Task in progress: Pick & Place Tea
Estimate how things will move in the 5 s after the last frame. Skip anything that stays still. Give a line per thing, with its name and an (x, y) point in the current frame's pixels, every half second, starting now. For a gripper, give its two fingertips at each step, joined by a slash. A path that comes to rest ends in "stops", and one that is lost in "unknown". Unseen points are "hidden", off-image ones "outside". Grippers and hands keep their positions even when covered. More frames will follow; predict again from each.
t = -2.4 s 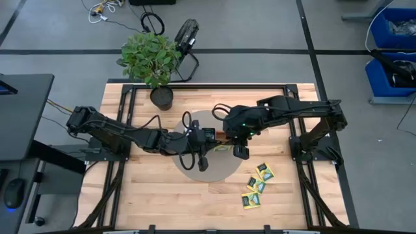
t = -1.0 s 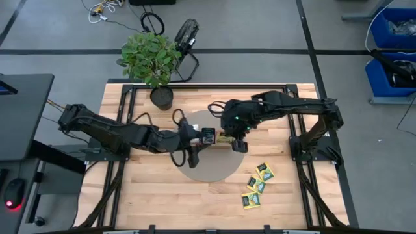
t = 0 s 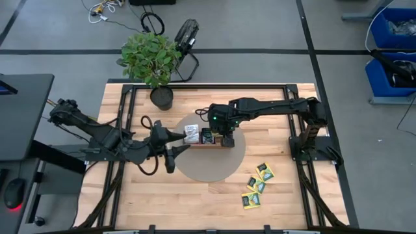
robot's right gripper: (220, 133)/(220, 133) (223, 131)/(223, 131) (225, 130)/(225, 130) (225, 132)/(225, 132) (224, 132)/(224, 132) (224, 131)/(224, 131) (225, 134)/(225, 132) (226, 130)/(227, 127) (230, 125)/(231, 122) (250, 150)/(251, 147) (263, 164)/(267, 162)

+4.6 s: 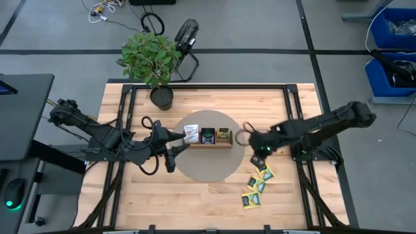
yellow-green tea bag: (265, 172) (265, 172) (264, 172) (264, 173) (263, 172) (262, 168) (257, 158) (244, 146) (233, 137) (228, 132) (225, 131)
robot's right gripper: (254, 155)/(255, 153) (262, 165)/(267, 162) (265, 165)/(271, 161) (262, 166)/(267, 163) (264, 166)/(268, 163) (268, 162)/(268, 162) (264, 151)/(264, 151) (252, 140)/(252, 140) (238, 133)/(238, 133) (234, 126)/(234, 126) (228, 126)/(228, 126)

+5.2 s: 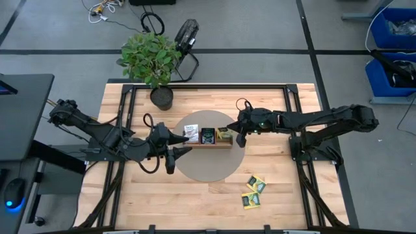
robot's right gripper: (227, 127)/(227, 127) (226, 122)/(226, 122) (224, 124)/(224, 124) (223, 126)/(223, 126) (224, 124)/(224, 124) (223, 125)/(223, 125) (221, 126)/(221, 126) (221, 128)/(222, 124) (228, 131)/(228, 129) (231, 134)/(231, 134) (228, 135)/(228, 135)

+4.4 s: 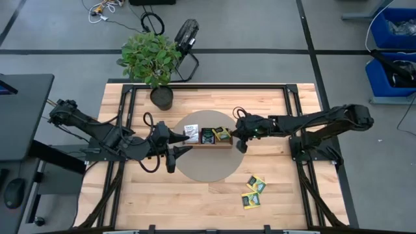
robot's right gripper: (231, 134)/(231, 134) (228, 136)/(228, 136) (225, 134)/(225, 134) (229, 137)/(229, 136) (250, 169)/(249, 166) (260, 182)/(257, 173) (255, 180)/(251, 172) (249, 177)/(246, 171) (247, 174)/(247, 174) (242, 163)/(242, 163) (230, 139)/(230, 139)

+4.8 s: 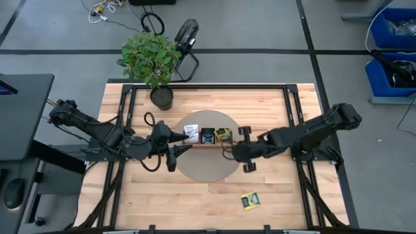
robot's right gripper: (235, 149)/(235, 149) (227, 131)/(227, 131) (225, 135)/(225, 135) (225, 133)/(225, 132) (226, 132)/(226, 128) (224, 133)/(224, 129) (230, 140)/(230, 133) (251, 186)/(250, 179) (247, 199)/(244, 192) (244, 201)/(241, 195) (240, 195)/(239, 194)

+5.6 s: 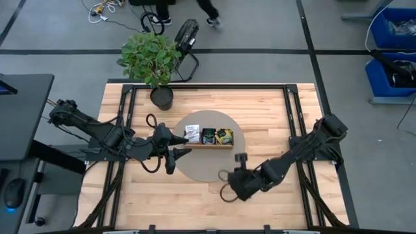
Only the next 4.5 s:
yellow-green tea bag: hidden hidden (218, 142) (215, 136) (212, 129) (212, 129) (211, 130) (209, 130) (208, 143) (206, 152)
robot's left gripper: (189, 141)/(192, 150) (189, 141)/(192, 150) (191, 136)/(195, 142) (195, 127)/(200, 130) (202, 125)/(206, 128) (203, 124)/(207, 127) (204, 122)/(207, 124) (206, 123)/(206, 124) (206, 136)/(206, 136) (203, 148)/(203, 148)
robot's right gripper: (231, 175)/(231, 175) (227, 142)/(227, 142) (218, 136)/(218, 136) (217, 123)/(217, 123) (214, 118)/(214, 118) (213, 118)/(213, 118) (212, 118)/(212, 118) (209, 120)/(209, 120) (211, 131)/(214, 122) (219, 158)/(218, 149)

